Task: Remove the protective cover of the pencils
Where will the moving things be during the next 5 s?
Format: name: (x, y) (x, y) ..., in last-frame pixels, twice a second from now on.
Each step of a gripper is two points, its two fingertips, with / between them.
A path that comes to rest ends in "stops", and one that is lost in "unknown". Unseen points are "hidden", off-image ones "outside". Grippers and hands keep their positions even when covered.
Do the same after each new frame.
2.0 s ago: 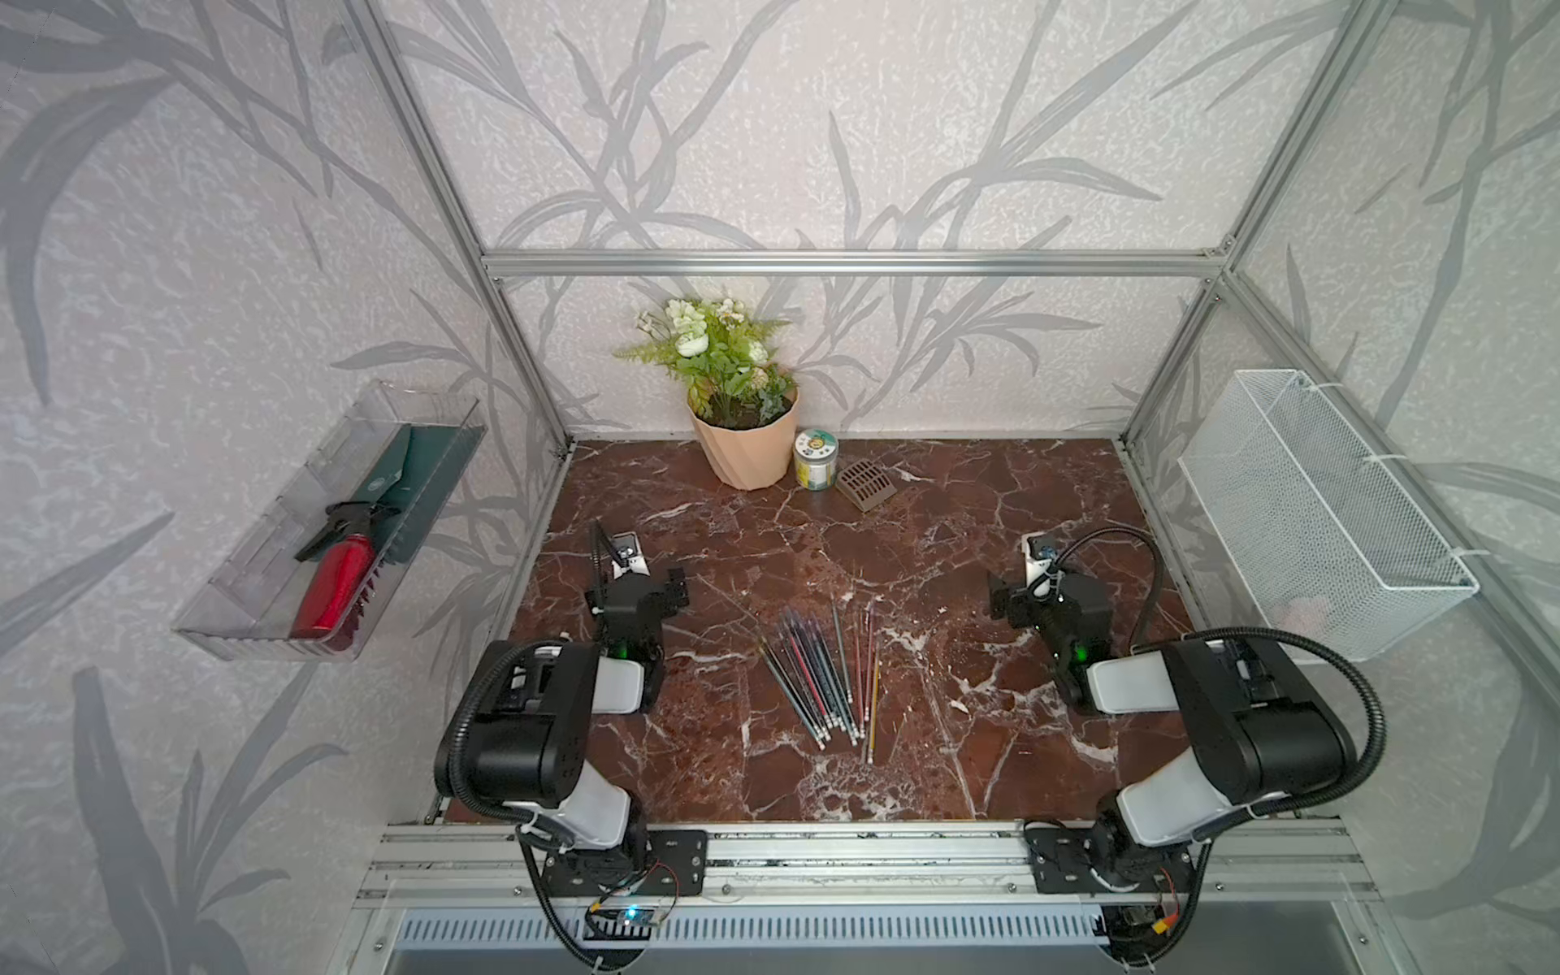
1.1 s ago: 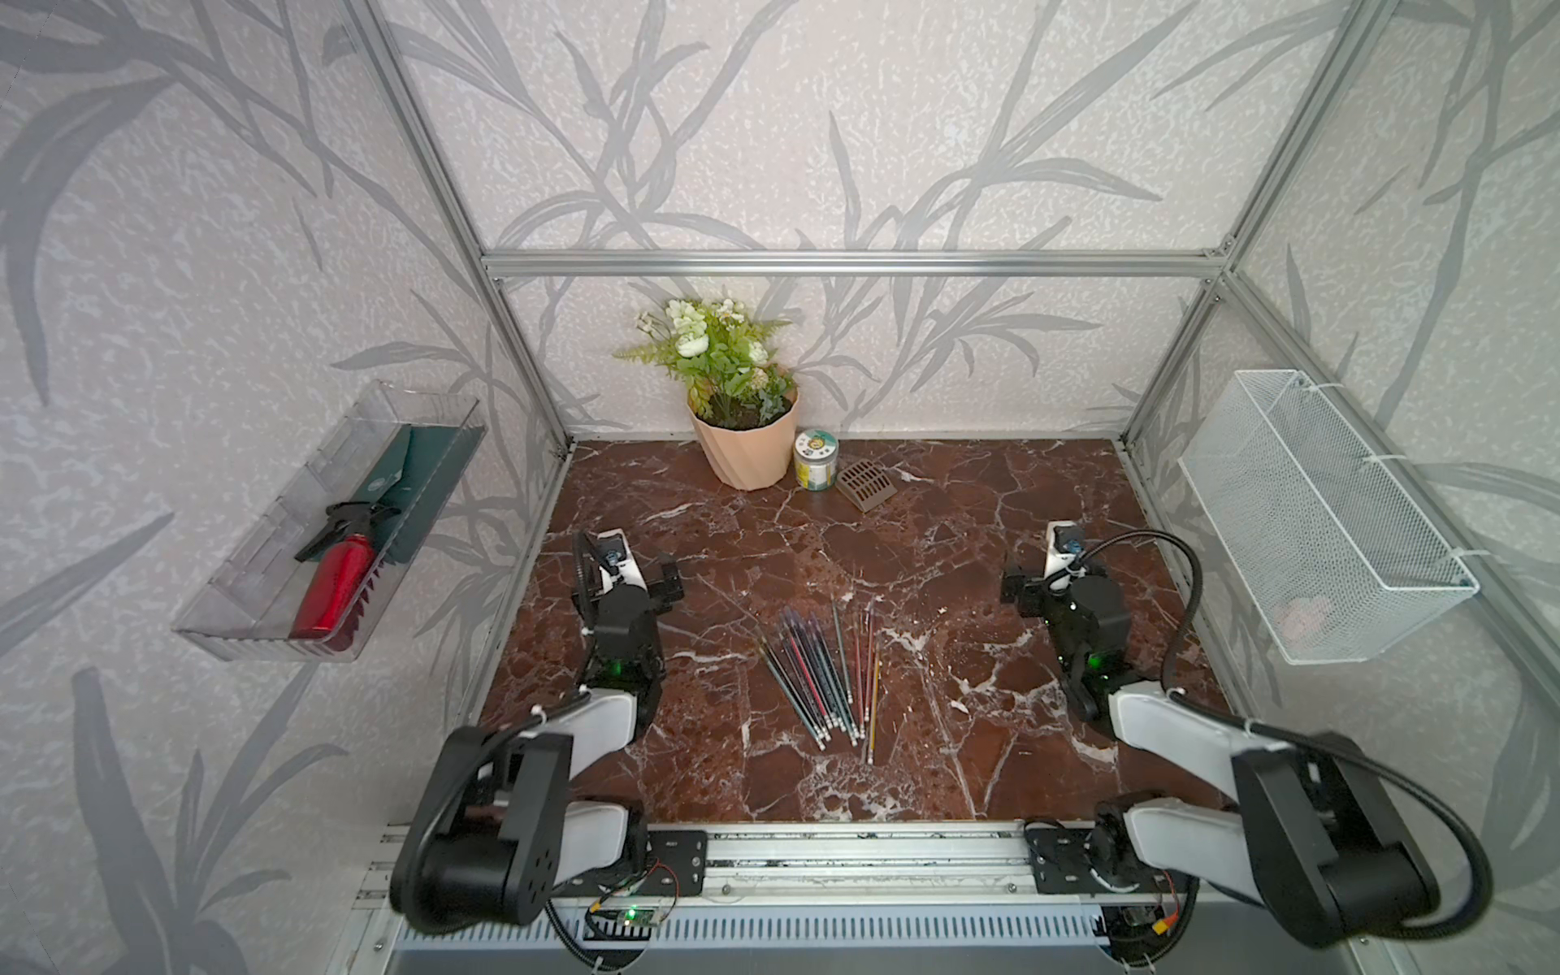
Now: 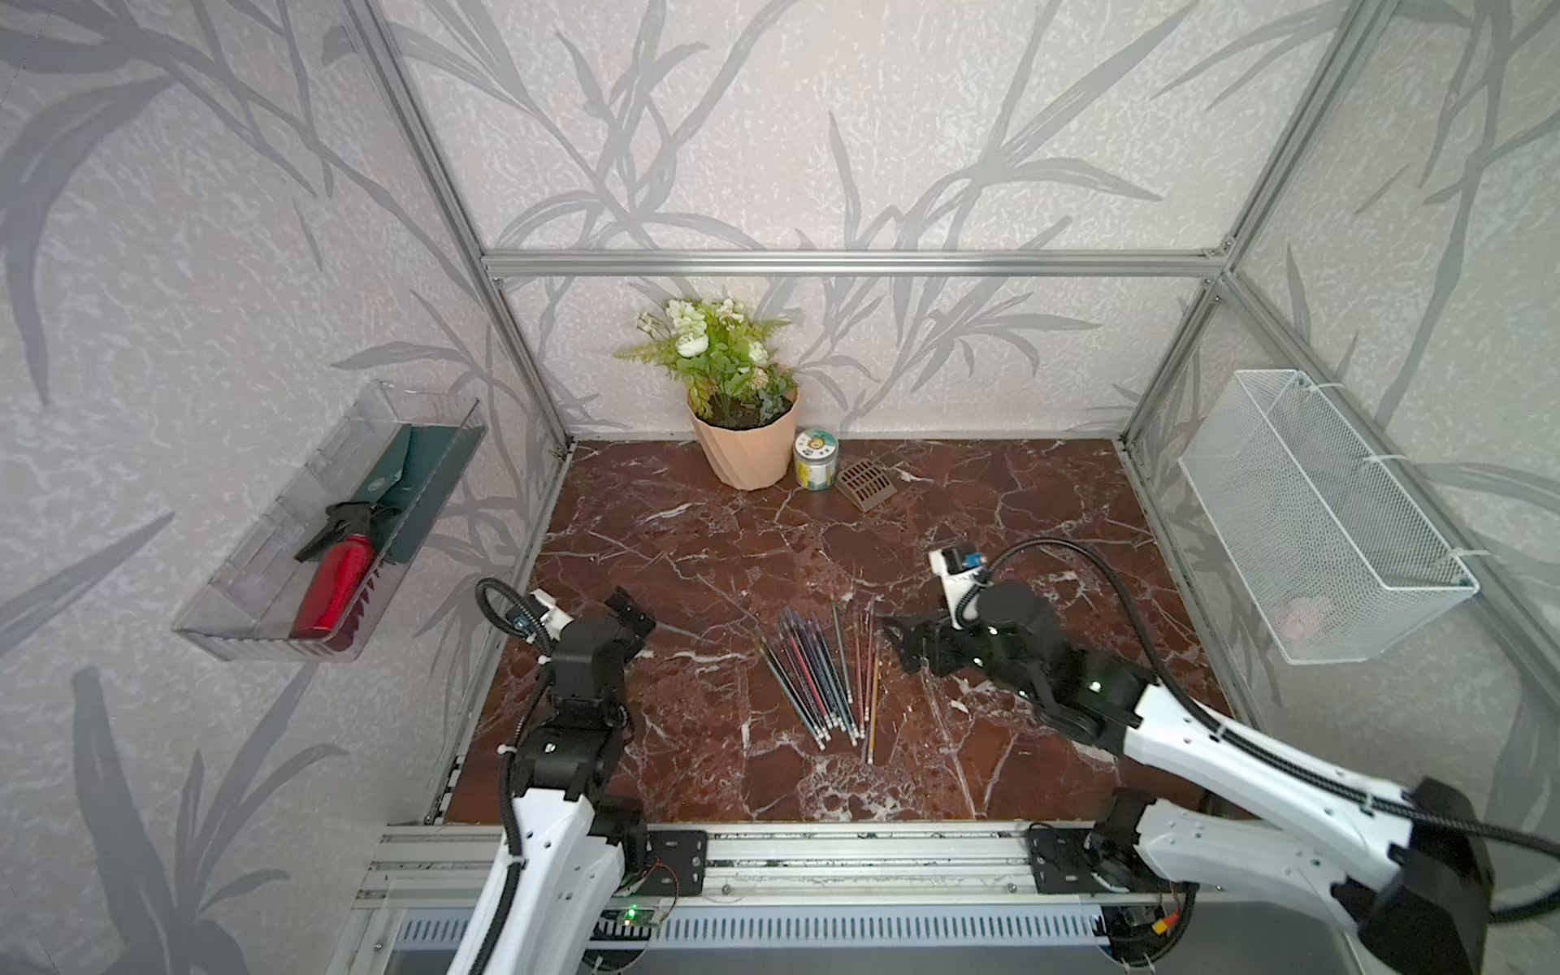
robot's right gripper: (889, 616)/(941, 598) (820, 691)/(851, 660) (767, 713)/(782, 696) (780, 706)/(792, 695) (784, 700)/(791, 693) (783, 704)/(793, 694) (781, 708)/(791, 698) (774, 709)/(786, 695) (772, 708)/(781, 697) stops

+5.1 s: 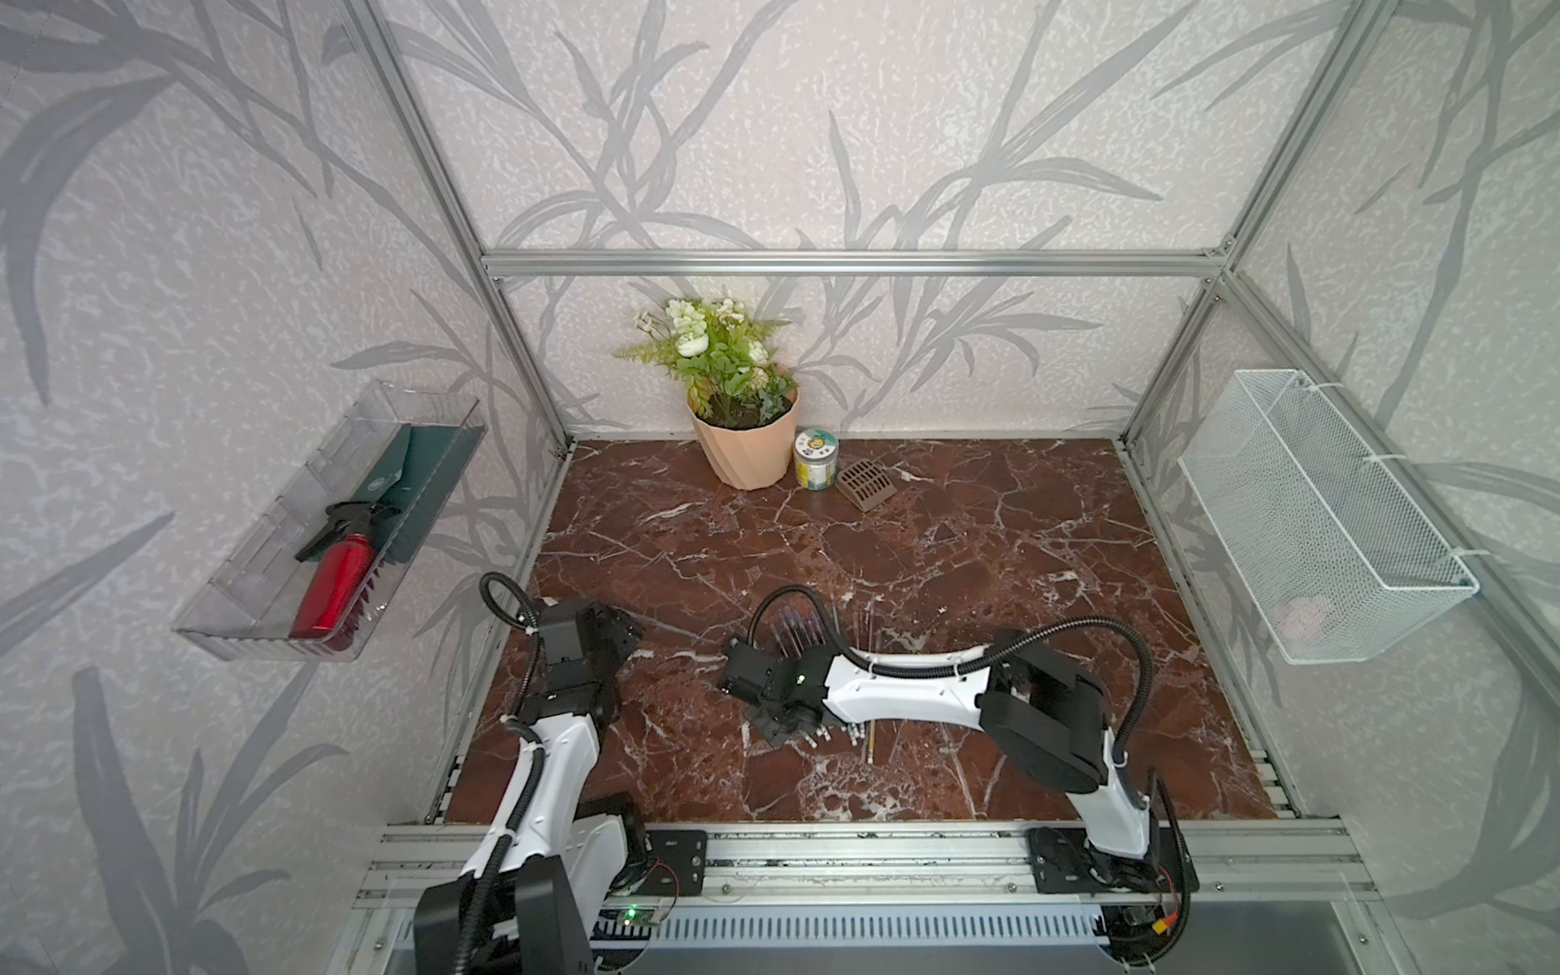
green pencil: (785, 697) (782, 700) (769, 683) (760, 675) (746, 685) (743, 687) (746, 692) (747, 695) (746, 695) (752, 699) (763, 713)
robot's left gripper: (597, 649)/(623, 614) (618, 641)/(642, 609) (661, 622)/(676, 595) (679, 614)/(691, 591) (704, 620)/(711, 608) (707, 626)/(711, 620) (708, 629)/(709, 627) stops
robot's right gripper: (772, 706)/(774, 704) (777, 712)/(779, 710) (791, 706)/(793, 704) (774, 699)/(776, 697) (744, 696)/(746, 694) (744, 694)/(746, 692) (739, 700)/(750, 689) (725, 695)/(737, 683) (727, 691)/(730, 689) (730, 695)/(733, 693) (738, 702)/(740, 700)

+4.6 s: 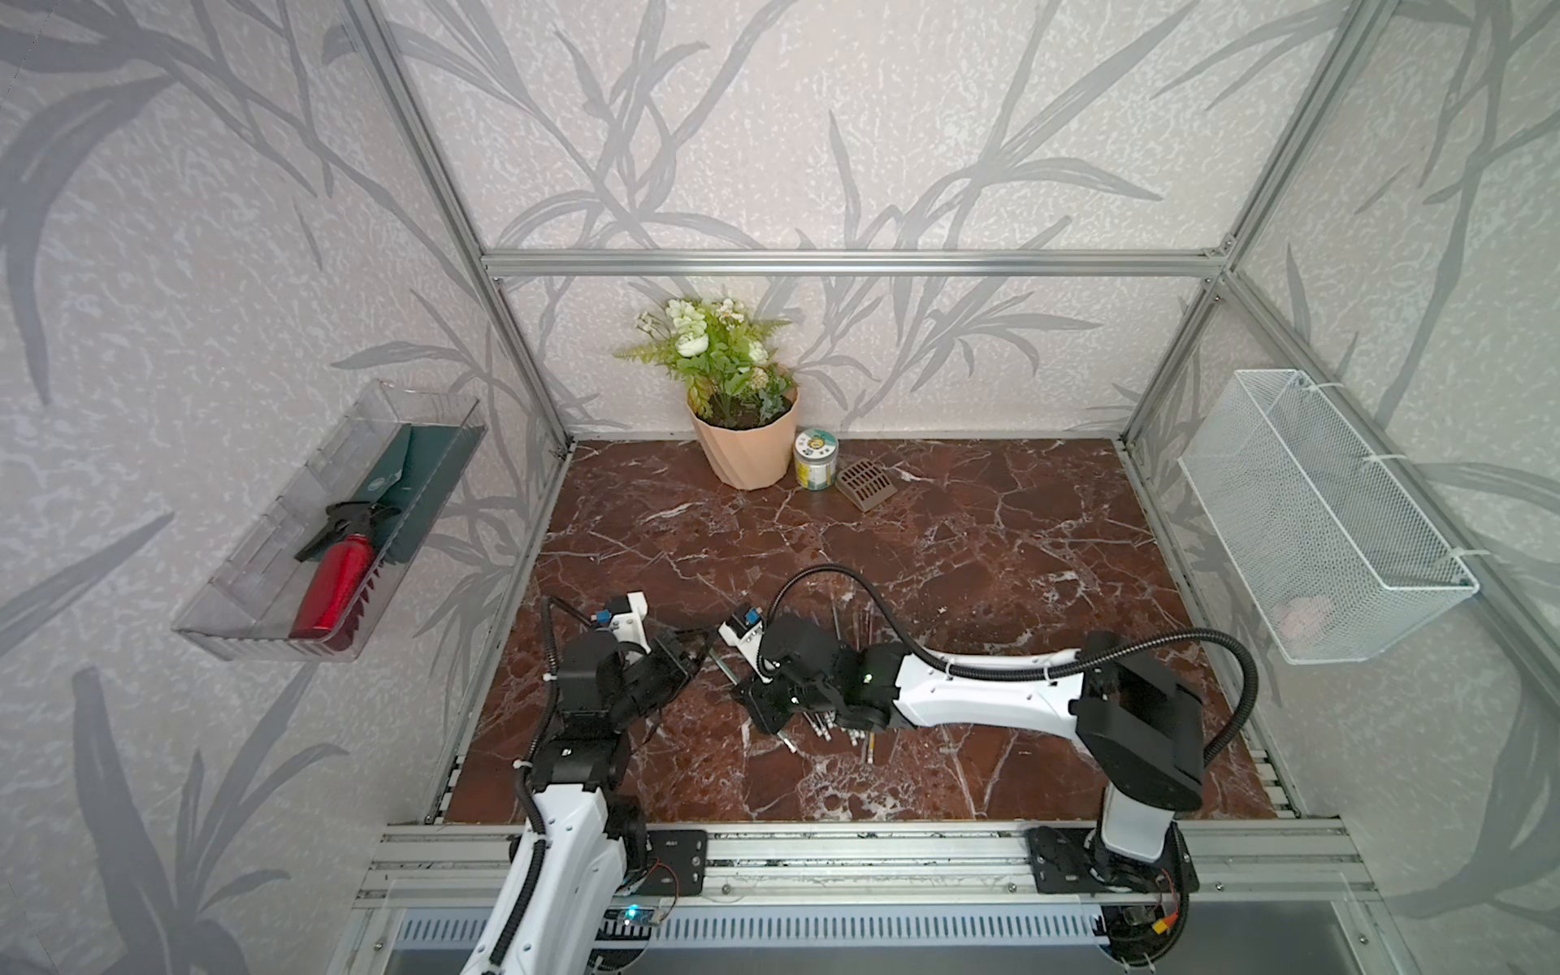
green pencil: (753, 700) (765, 717) (778, 734) (773, 736) stops
robot's right gripper: (732, 697)/(734, 695) (740, 703)/(742, 701) (761, 734)/(764, 732) (757, 726)/(760, 724) (757, 734)/(759, 732) (755, 733)/(757, 731) (751, 733)/(755, 729) (747, 734)/(753, 729) (747, 726)/(753, 721) (746, 725)/(753, 720) (744, 719)/(756, 709)

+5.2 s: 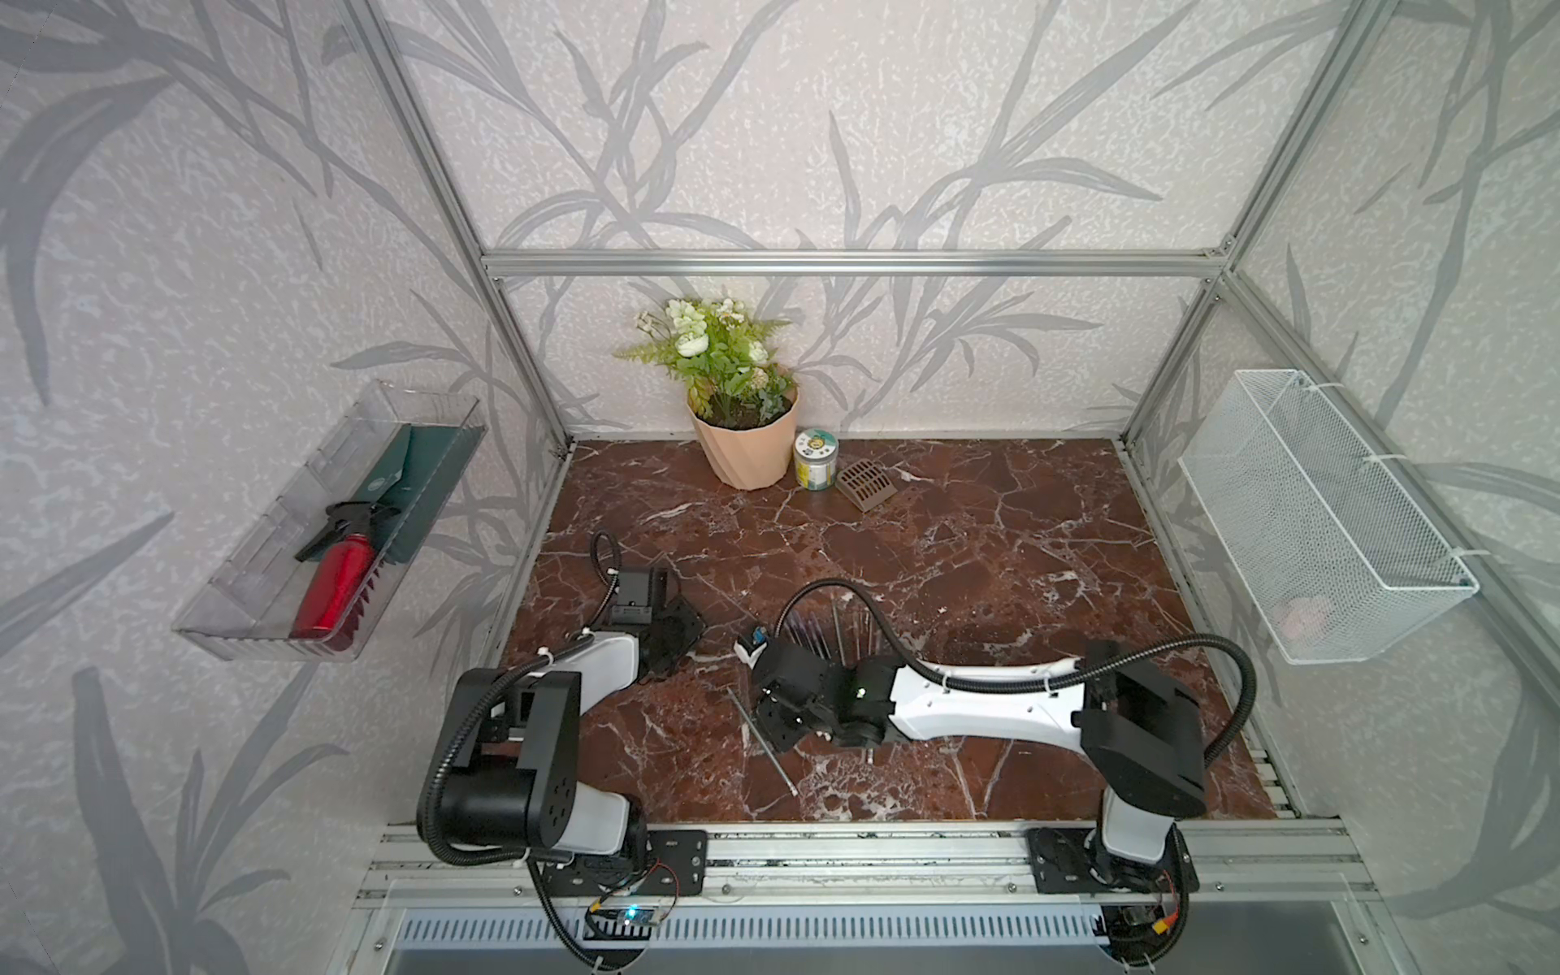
robot's left gripper: (695, 630)/(698, 627) (702, 631)/(710, 624) (705, 628)/(714, 621) (704, 628)/(714, 621) (699, 644)/(711, 634) (681, 647)/(700, 631) (652, 646)/(676, 624) (679, 647)/(700, 628) (704, 639)/(722, 620) (726, 634)/(741, 618) (734, 632)/(743, 621)
robot's right gripper: (755, 711)/(768, 699) (777, 694)/(791, 684) (777, 688)/(790, 678) (778, 691)/(790, 682) (781, 693)/(792, 684) (780, 690)/(787, 685) (782, 689)/(784, 687) (788, 694)/(790, 692) (788, 689)/(789, 687) (774, 693)/(776, 692) (768, 695)/(770, 693)

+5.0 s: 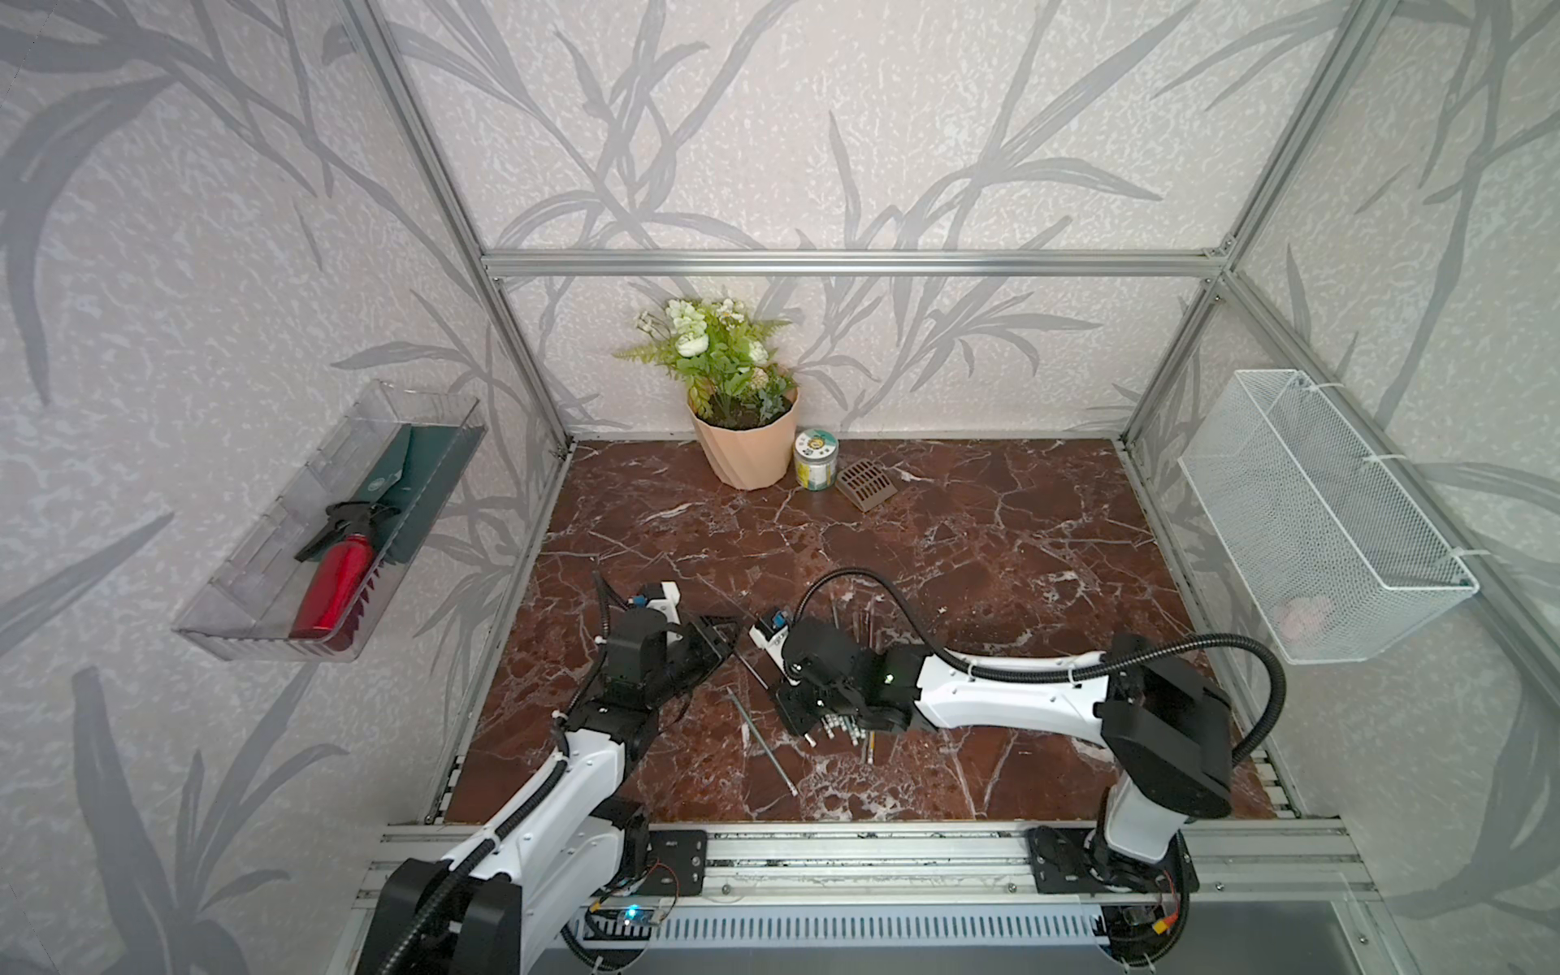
red pencil: (773, 695) (772, 695) (768, 696) (767, 699) (772, 704) (781, 722) stops

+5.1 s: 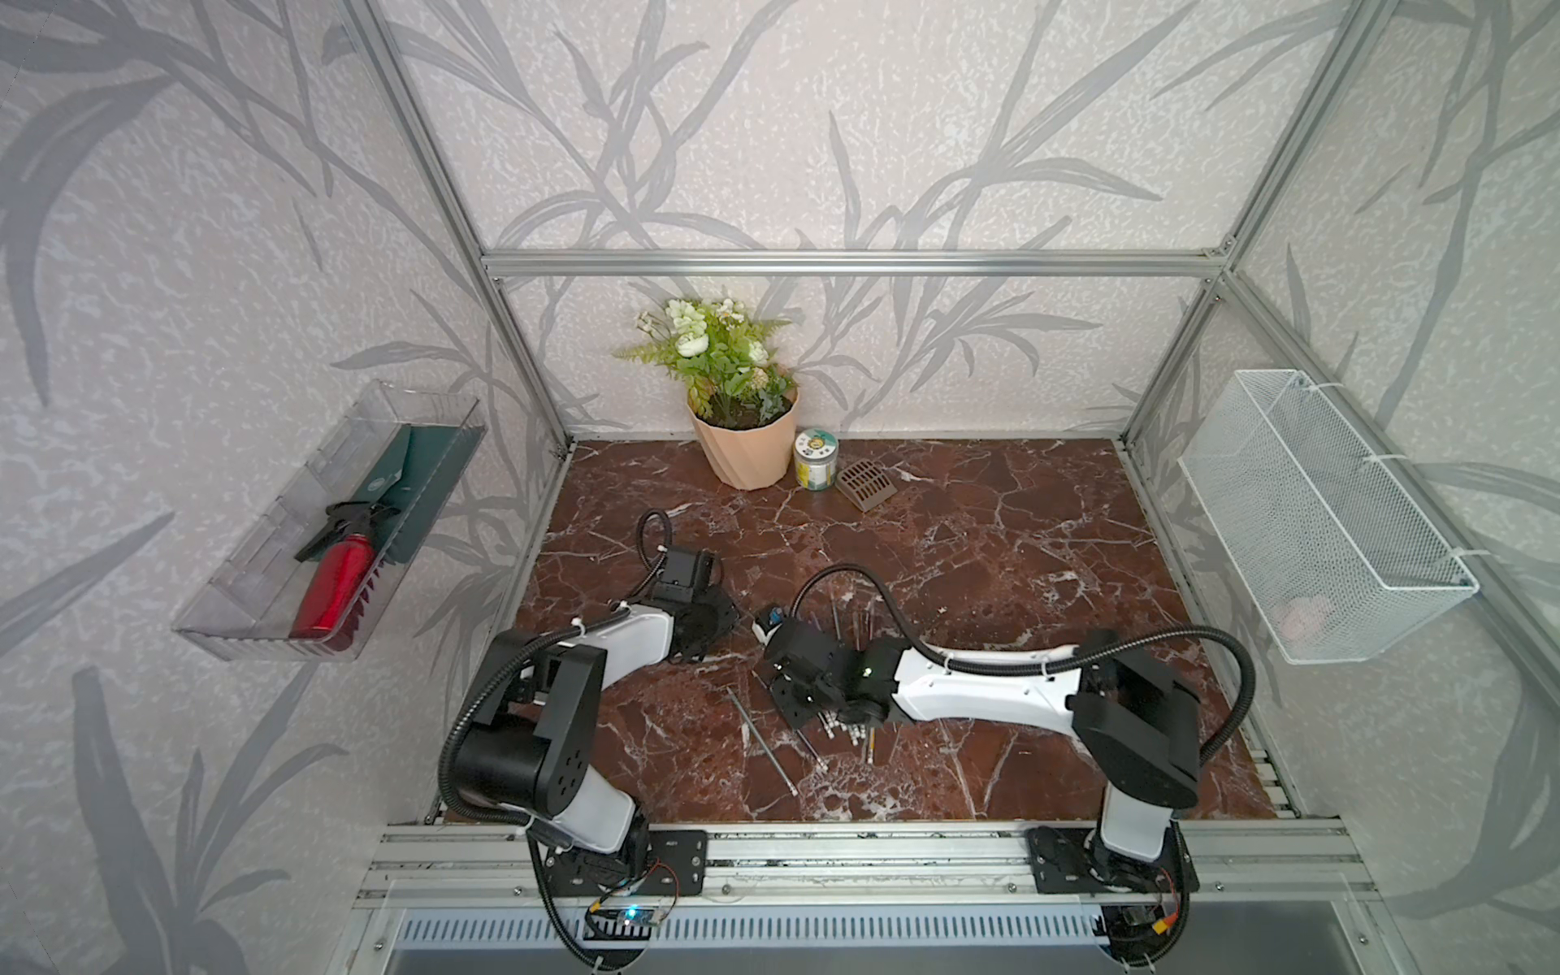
dark blue pencil: (807, 675) (804, 685) (804, 685) (804, 685) (802, 685) (799, 682) (795, 675) (790, 685) (775, 687) stops
robot's left gripper: (722, 622)/(727, 619) (721, 624)/(727, 618) (718, 624)/(727, 616) (714, 623)/(724, 614) (705, 623)/(718, 612) (727, 621)/(739, 611) (751, 628)/(764, 616) (736, 617)/(751, 604) (732, 626)/(747, 612) (711, 619)/(729, 603) (703, 625)/(721, 609)
robot's right gripper: (772, 690)/(786, 680) (799, 676)/(811, 669) (796, 682)/(806, 676) (792, 684)/(801, 679) (792, 680)/(793, 679) (791, 677)/(793, 675) (789, 672)/(791, 671) (800, 673)/(800, 673) (784, 677)/(792, 673) stops

